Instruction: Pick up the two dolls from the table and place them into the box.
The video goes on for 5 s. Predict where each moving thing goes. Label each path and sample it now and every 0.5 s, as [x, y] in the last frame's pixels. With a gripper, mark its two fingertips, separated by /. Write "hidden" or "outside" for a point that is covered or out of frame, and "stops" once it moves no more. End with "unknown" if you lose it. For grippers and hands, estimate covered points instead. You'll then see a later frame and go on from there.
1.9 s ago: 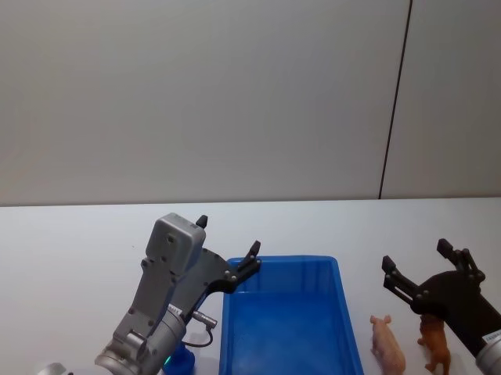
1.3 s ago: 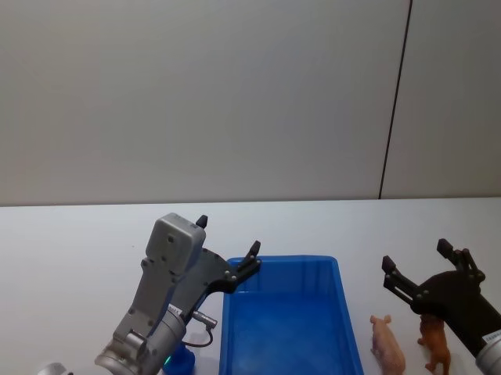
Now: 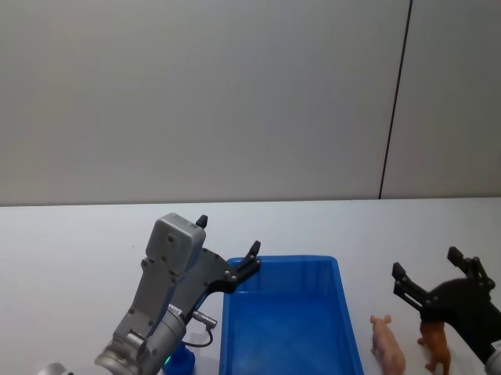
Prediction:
brown toy lion: [434, 340] [434, 340] [434, 340] [434, 339] [425, 334] [418, 309] [384, 268] [319, 293] [266, 309] [283, 312] [283, 312]
robot's right gripper: [396, 269]/[449, 253] [419, 298]/[473, 286] [424, 327]/[477, 318] [413, 340]/[456, 332] [413, 344]/[433, 341] [406, 320]/[422, 317] [374, 280]/[390, 275] [319, 276]/[336, 268] [290, 291]/[326, 272] [319, 297]/[365, 277] [356, 313]/[405, 296]

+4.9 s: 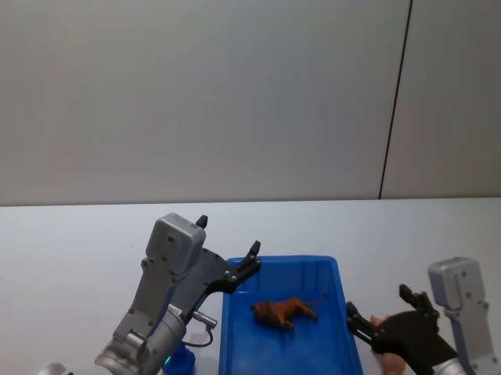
pink toy pig: [387, 348] [387, 348] [387, 348] [386, 346] [386, 317] [359, 327] [325, 348] [305, 360] stops
robot's left gripper: [203, 220]/[253, 245] [203, 220]/[253, 245] [203, 220]/[253, 245] [203, 220]/[253, 245] [203, 220]/[253, 245] [203, 220]/[253, 245] [203, 220]/[253, 245] [203, 220]/[253, 245] [203, 220]/[253, 245] [203, 220]/[253, 245] [186, 234]/[236, 257]
robot's right gripper: [350, 308]/[399, 290] [368, 334]/[418, 318] [367, 359]/[410, 344] [372, 364]/[394, 355] [376, 338]/[394, 332] [351, 301]/[368, 293] [309, 298]/[327, 289] [298, 303]/[336, 286] [336, 296]/[384, 282] [372, 296]/[423, 286] [383, 296]/[436, 288]

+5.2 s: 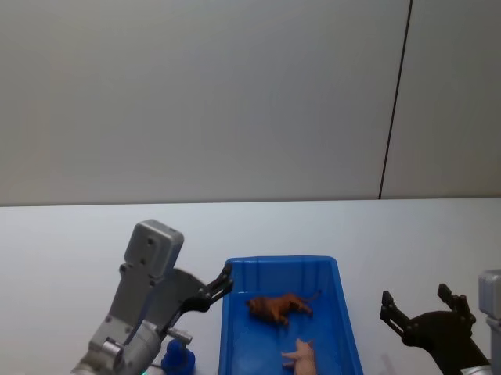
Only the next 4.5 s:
round blue toy: [179, 359] [179, 359] [179, 359] [179, 358] [180, 349] [181, 340] [188, 324] [222, 291] [257, 307] [272, 348]
robot's left gripper: [175, 245]/[225, 267] [156, 278]/[205, 297] [148, 306]/[196, 324] [149, 328]/[196, 345] [161, 339]/[190, 350] [169, 340]/[182, 345] [183, 308]/[192, 312] [221, 268]/[228, 272] [267, 244]/[290, 263] [301, 230]/[341, 269]

